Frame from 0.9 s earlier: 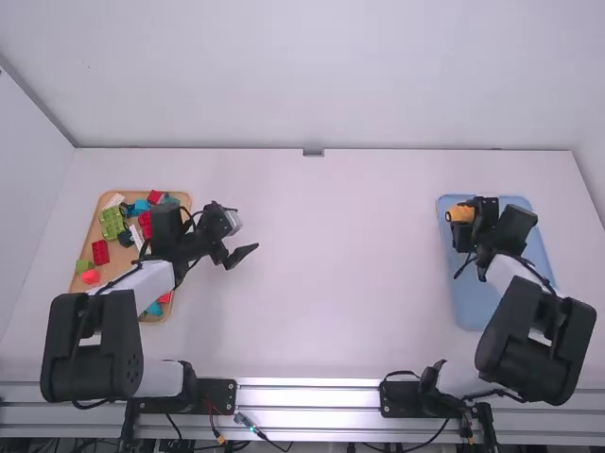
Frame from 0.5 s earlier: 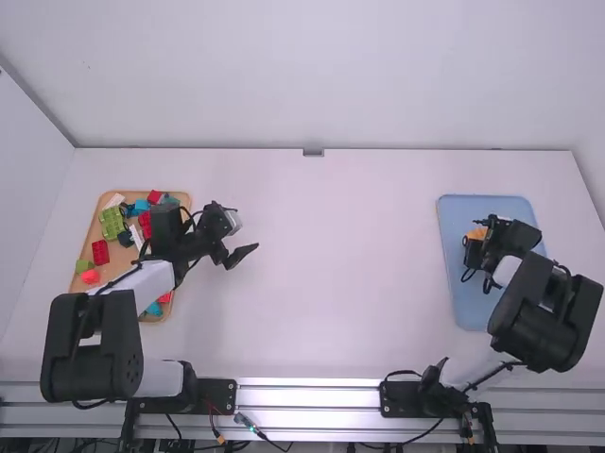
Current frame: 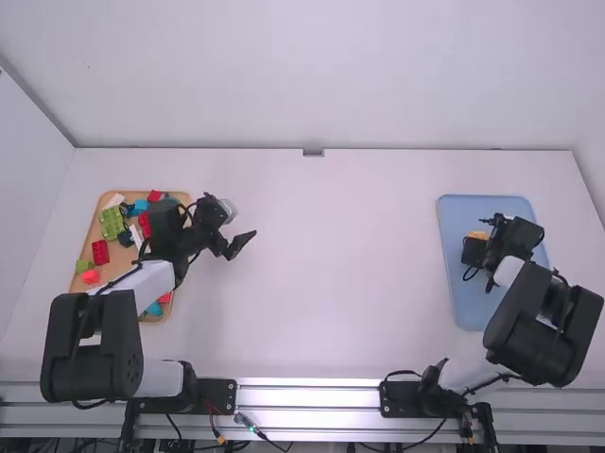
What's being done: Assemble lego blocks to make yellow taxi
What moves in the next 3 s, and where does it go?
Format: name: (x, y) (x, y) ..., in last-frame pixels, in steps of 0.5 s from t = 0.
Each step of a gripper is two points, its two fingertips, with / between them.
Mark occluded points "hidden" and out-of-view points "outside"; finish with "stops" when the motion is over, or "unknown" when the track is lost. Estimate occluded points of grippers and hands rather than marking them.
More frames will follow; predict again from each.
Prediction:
robot's left gripper: (231, 204)/(254, 231) (208, 204)/(241, 213) (201, 202)/(237, 204) (192, 208)/(223, 210) (196, 244)/(214, 245) (204, 279)/(208, 280) (202, 270)/(202, 270)
robot's right gripper: (472, 247)/(511, 255) (456, 223)/(500, 226) (407, 213)/(447, 205) (412, 209)/(446, 207) (418, 246)/(436, 246) (419, 280)/(423, 280) (427, 269)/(427, 269)

